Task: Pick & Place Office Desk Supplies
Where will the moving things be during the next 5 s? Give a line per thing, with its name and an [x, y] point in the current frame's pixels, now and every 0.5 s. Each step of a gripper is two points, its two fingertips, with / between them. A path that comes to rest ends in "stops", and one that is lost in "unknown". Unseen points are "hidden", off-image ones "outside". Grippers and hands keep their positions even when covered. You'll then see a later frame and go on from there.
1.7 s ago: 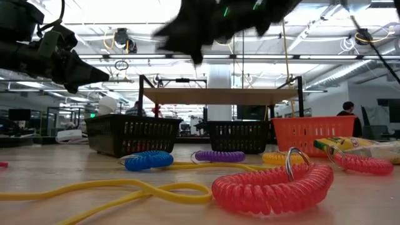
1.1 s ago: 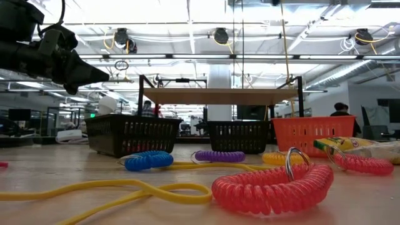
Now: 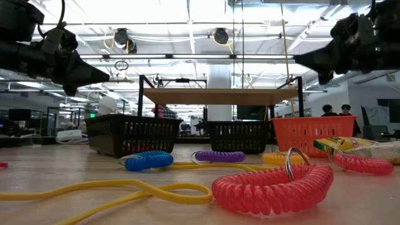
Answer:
robot's left gripper: [109, 78]/[109, 77] [109, 79]/[109, 78] [110, 60]/[110, 60] [140, 20]/[140, 19] [195, 17]/[196, 10] [222, 66]/[225, 46] [220, 131]/[224, 127] [210, 141]/[210, 142] [211, 152]/[209, 154] [217, 154]/[217, 154] [220, 151]/[223, 151]
robot's right gripper: [297, 61]/[297, 61] [302, 60]/[302, 60] [304, 50]/[304, 50] [303, 47]/[303, 47] [303, 47]/[303, 47] [303, 47]/[303, 47] [300, 49]/[300, 49] stops

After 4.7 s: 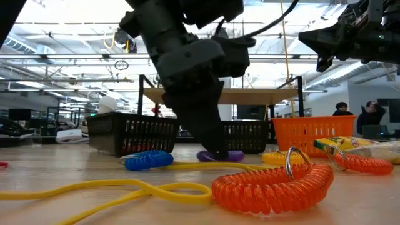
purple coil keychain: [221, 156] [223, 156] [221, 149] [222, 62] [202, 29] [167, 33] [133, 36] [118, 56] [143, 16] [198, 35] [228, 92]
robot's left gripper: [219, 152]/[222, 152] [220, 151]/[222, 152] [224, 150]/[225, 150] [248, 67]/[248, 66] outside outside [122, 12]/[122, 12] [120, 50]/[120, 50] [144, 13]/[144, 12] [197, 33]/[197, 33] [226, 91]/[226, 91]
robot's right gripper: [300, 51]/[299, 51] [300, 51]/[299, 51] [300, 51]/[299, 51] [299, 53]/[299, 53] [299, 54]/[299, 54] [299, 54]/[299, 54] [298, 58]/[298, 59] [298, 61]/[298, 61] [298, 57]/[298, 57] stops

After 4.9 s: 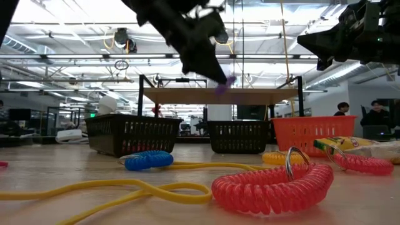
purple coil keychain: [225, 86] [240, 116] [240, 119] [239, 122] hidden hidden hidden hidden hidden hidden hidden
robot's left gripper: [224, 82]/[224, 81] [237, 113]/[237, 113] [236, 116]/[236, 116] [234, 122]/[234, 122] [236, 125]/[236, 125] [234, 111]/[238, 109] outside outside [120, 16]/[120, 16] [105, 27]/[105, 27] [107, 55]/[107, 55]

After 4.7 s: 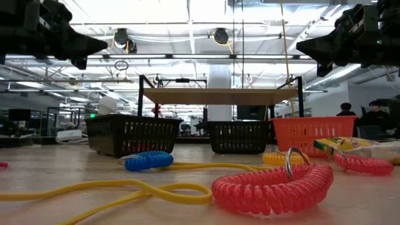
small yellow and white snack packet: hidden hidden hidden hidden hidden hidden hidden [384, 129] [371, 81] [348, 23] [341, 7]
robot's left gripper: [107, 46]/[107, 46] [107, 55]/[107, 55] [106, 67]/[106, 67] [106, 68]/[106, 67] [106, 70]/[105, 70] [106, 70]/[105, 70] [105, 70]/[105, 70] [105, 70]/[105, 70] [105, 70]/[105, 70] [106, 69]/[105, 69] [106, 67]/[106, 67]
robot's right gripper: [298, 60]/[298, 60] [305, 23]/[305, 23] [314, 20]/[314, 20] [361, 72]/[360, 82] [395, 118]/[391, 133] outside/[396, 156] outside outside outside [348, 33]/[342, 39] [344, 6]/[338, 12]

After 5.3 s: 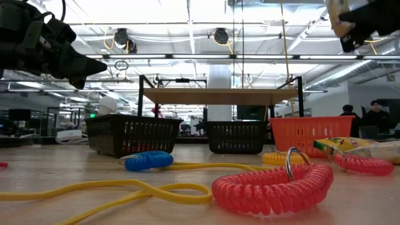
small yellow and white snack packet: [339, 10] [334, 35] [321, 26] [311, 32] [312, 76] [306, 99] [308, 117] [311, 131] [314, 132] [314, 138] [314, 140]
orange plastic basket: [312, 136] [312, 136] [312, 136] [312, 136] [312, 136] [312, 136] [312, 136] [313, 136] [321, 136] stops
robot's right gripper: [340, 22]/[335, 27] [336, 48]/[331, 52] [325, 21]/[321, 26] [315, 47]/[313, 49] [317, 89]/[317, 90] [311, 112]/[311, 112] [317, 132]/[316, 132] [324, 147]/[323, 146] [332, 149]/[329, 147] [333, 130]/[329, 129] [301, 100]/[301, 101]

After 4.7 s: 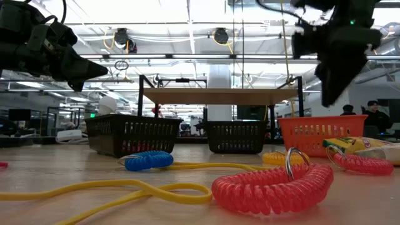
robot's left gripper: [107, 72]/[107, 71] [107, 72]/[107, 71] [107, 74]/[106, 74] [106, 75]/[106, 74] [106, 75]/[106, 74] [108, 75]/[108, 74] [108, 75]/[108, 74] [108, 78]/[108, 77] [108, 78]/[108, 77] [108, 80]/[107, 79] [106, 42]/[106, 42]
robot's right gripper: [321, 108]/[319, 111] [303, 107]/[303, 107] [313, 135]/[313, 135] [316, 144]/[316, 144] [311, 114]/[311, 114] outside outside [320, 23]/[320, 23] [319, 37]/[319, 37] [321, 38]/[321, 38] [313, 51]/[313, 51]

